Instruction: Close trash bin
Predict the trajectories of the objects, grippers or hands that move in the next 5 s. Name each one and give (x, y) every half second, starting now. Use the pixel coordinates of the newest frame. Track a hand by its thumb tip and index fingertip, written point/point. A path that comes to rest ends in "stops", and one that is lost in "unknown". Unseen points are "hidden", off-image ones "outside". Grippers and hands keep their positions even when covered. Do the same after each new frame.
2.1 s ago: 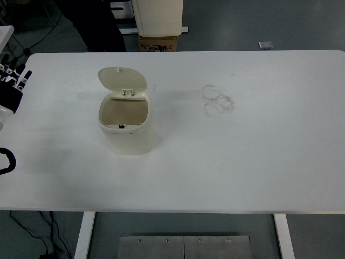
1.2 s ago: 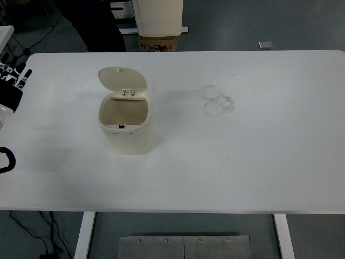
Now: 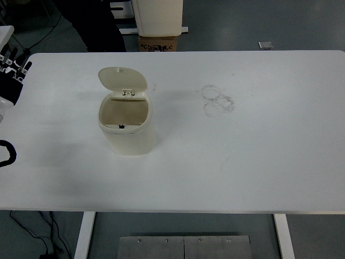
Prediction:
cream trash bin lid: (122, 80) (122, 80) (122, 80) (122, 80) (122, 80) (122, 80) (122, 80) (122, 80) (122, 80) (122, 88) (122, 97)
black and white robot hand: (24, 57)/(31, 63) (27, 52)/(35, 57) (30, 42)/(39, 46) (34, 37)/(42, 37) (57, 37)/(63, 31) (92, 57)/(97, 51) (108, 75)/(110, 61) (103, 89)/(104, 67) (116, 91)/(118, 66) (120, 110)/(126, 83) (118, 124)/(126, 96)

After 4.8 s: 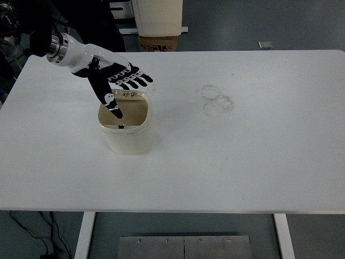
cream trash bin lid: (122, 92) (123, 104) (124, 107) (124, 109) stops
black and white robot hand: (121, 118)/(129, 90) (114, 133)/(123, 105) (112, 141)/(120, 112) (111, 146)/(120, 117) (112, 143)/(121, 114) (113, 120)/(118, 95) (110, 79)/(108, 63) (88, 53)/(93, 48) (45, 32)/(55, 25) outside outside

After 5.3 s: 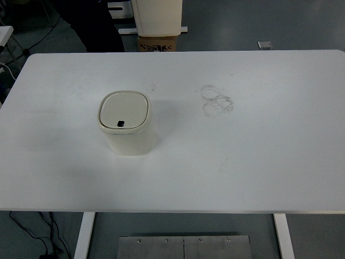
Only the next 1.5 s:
black and white robot hand: outside (19, 58)/(26, 60) (25, 67)/(35, 69) (26, 71)/(37, 72)

